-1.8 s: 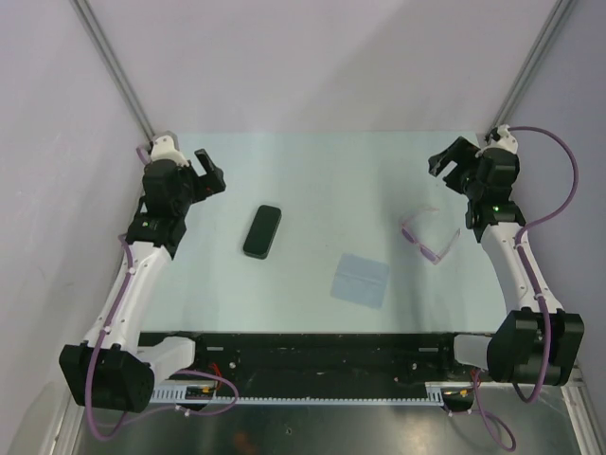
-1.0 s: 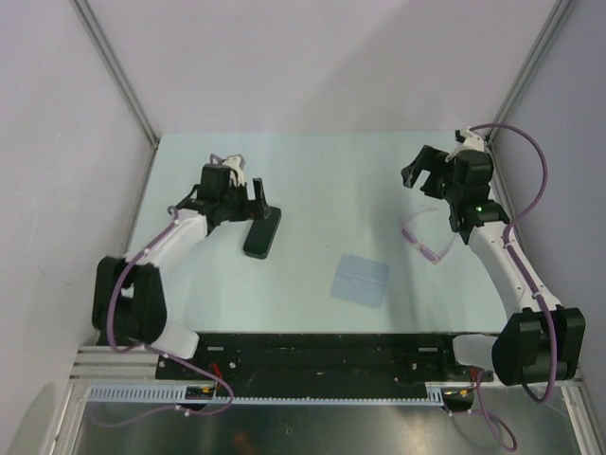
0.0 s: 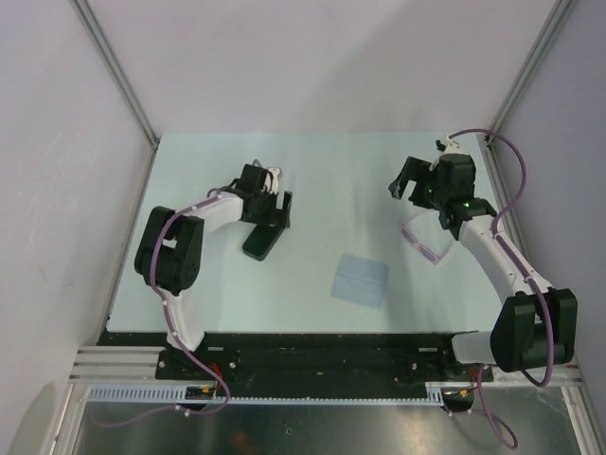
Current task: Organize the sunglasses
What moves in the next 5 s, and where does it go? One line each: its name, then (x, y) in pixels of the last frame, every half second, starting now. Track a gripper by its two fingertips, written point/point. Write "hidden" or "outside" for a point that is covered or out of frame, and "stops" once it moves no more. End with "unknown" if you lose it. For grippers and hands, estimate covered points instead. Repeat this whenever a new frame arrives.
dark green glasses case: (264, 235) (274, 249) (275, 250) (276, 250) (276, 249) (278, 249) (280, 250) (280, 250) (280, 250) (280, 247) (284, 240)
robot's left gripper: (263, 221)/(289, 225) (275, 231)/(299, 240) (249, 219)/(277, 219) (229, 254)/(255, 243) (243, 261)/(264, 250) (252, 245)/(271, 235) (226, 226)/(250, 212) (209, 235)/(233, 218) (207, 235)/(231, 219) (206, 237)/(231, 221) (207, 231)/(233, 217)
robot's right gripper: (391, 187)/(419, 195) (366, 200)/(394, 202) (335, 207)/(358, 203) (297, 218)/(317, 213) (297, 239)/(309, 237) (301, 253)/(309, 251) (295, 248)/(316, 233) (285, 254)/(292, 227) (286, 264)/(290, 238) (287, 259)/(292, 236) (288, 253)/(298, 234)

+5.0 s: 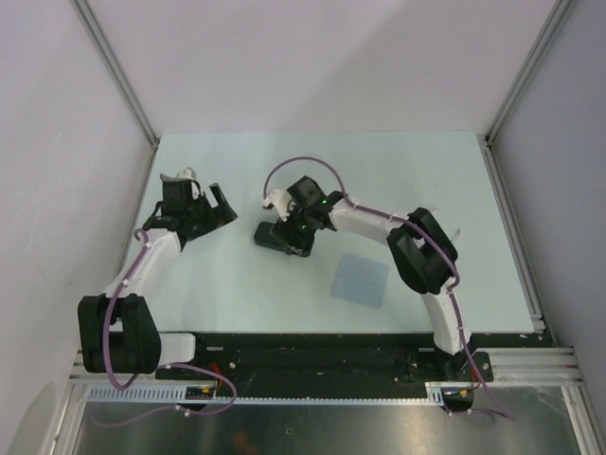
dark green glasses case: (284, 239) (297, 171) (289, 157) (281, 162) (280, 163) (280, 167) (284, 172) (286, 177) (288, 182) stops
robot's left gripper: (208, 228)/(235, 215) (248, 185)/(266, 182) (272, 156)/(287, 165) (273, 151)/(284, 166) (277, 153)/(286, 170) (280, 160)/(286, 173) (283, 164)/(285, 184) (284, 169)/(283, 193) (286, 175)/(284, 199) (286, 183)/(281, 210) (284, 179)/(281, 204)
robot's right gripper: (289, 251)/(299, 232) (295, 184)/(310, 178) (288, 165)/(295, 161) (285, 178)/(286, 171) (283, 181)/(283, 173) (284, 184)/(284, 175) (294, 191)/(287, 179) (303, 193)/(290, 182) (307, 195)/(294, 185) (309, 200)/(296, 190) (306, 192)/(296, 184)

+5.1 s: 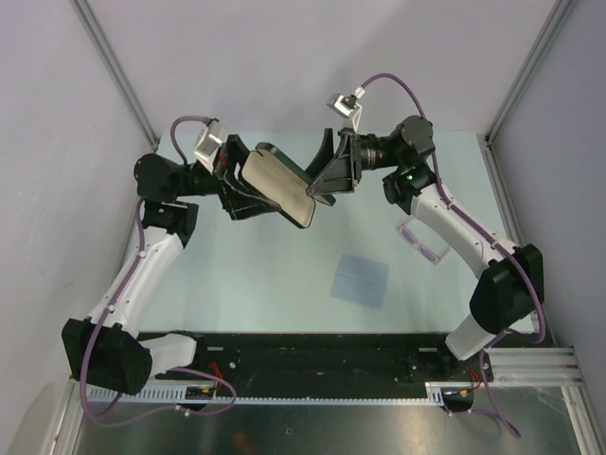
dark green glasses case: (286, 184) (288, 184) (288, 185) (290, 184) (290, 192) (284, 219) (278, 233) (277, 239) (277, 242) (279, 237) (279, 237)
robot's left gripper: (284, 178)/(281, 203) (280, 176)/(279, 195) (273, 160)/(276, 186) (252, 148)/(262, 163) (237, 149)/(249, 159) (234, 165)/(246, 170) (236, 178)/(248, 181) (238, 182)/(249, 184) (239, 194)/(251, 193) (240, 219)/(252, 212) (236, 227)/(250, 217)
robot's right gripper: (305, 190)/(297, 182) (307, 186)/(301, 178) (306, 187)/(302, 179) (307, 182)/(308, 177) (302, 185)/(308, 185) (294, 212)/(300, 212) (277, 238)/(285, 235) (279, 240)/(287, 237) (282, 237)/(290, 234) (284, 235)/(295, 230) (292, 210)/(309, 204)

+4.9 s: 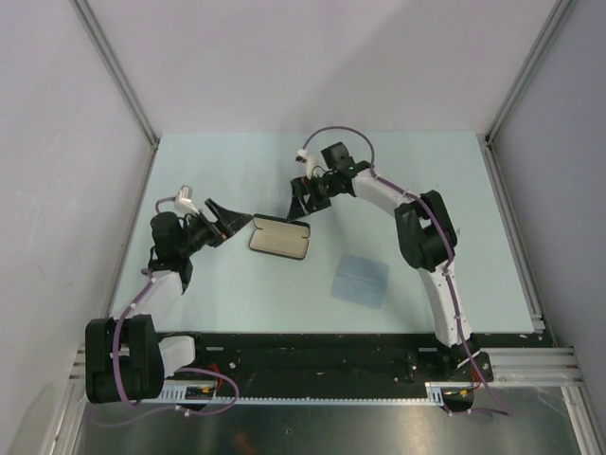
robot's left gripper: (237, 225)/(251, 216) (236, 228)/(251, 217) (237, 230)/(251, 219) (232, 231)/(248, 219) (230, 232)/(248, 220) (230, 232)/(248, 219) (241, 223)/(259, 213) (260, 214)/(280, 205) (319, 227)/(336, 226) (329, 245)/(343, 244) (331, 253)/(345, 253)
robot's right gripper: (289, 220)/(304, 213) (318, 191)/(329, 190) (318, 238)/(318, 238) (314, 238)/(314, 238) (307, 239)/(307, 239) (301, 217)/(301, 217) (320, 192)/(347, 197) (365, 223)/(396, 230) (390, 251)/(407, 257) (389, 256)/(403, 262) (385, 258)/(399, 262)

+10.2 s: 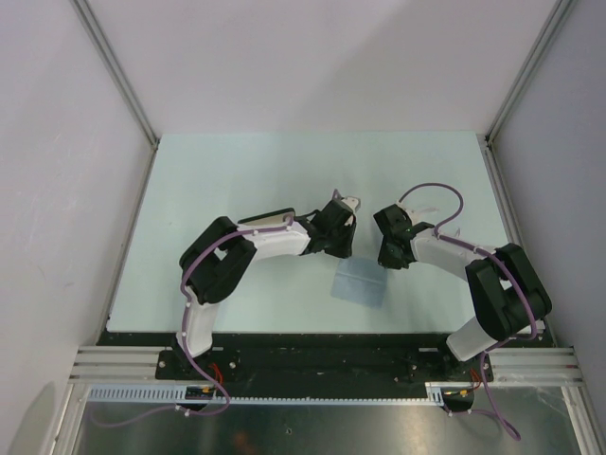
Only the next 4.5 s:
robot's left gripper: (345, 253)/(350, 255) (346, 254)/(346, 254) (346, 254)/(346, 254) (342, 258)/(342, 258) (338, 263)/(338, 263) (338, 271)/(338, 271) (338, 269)/(338, 269) (340, 273)/(340, 273) (338, 276)/(338, 276) (339, 278)/(339, 278)
robot's right gripper: (386, 265)/(386, 265) (385, 265)/(385, 265) (383, 265)/(383, 265) (381, 266)/(381, 266) (380, 271)/(380, 271) (382, 275)/(382, 275) (383, 278)/(383, 278) (385, 285)/(385, 285) (381, 290)/(381, 290) (380, 294)/(380, 294)

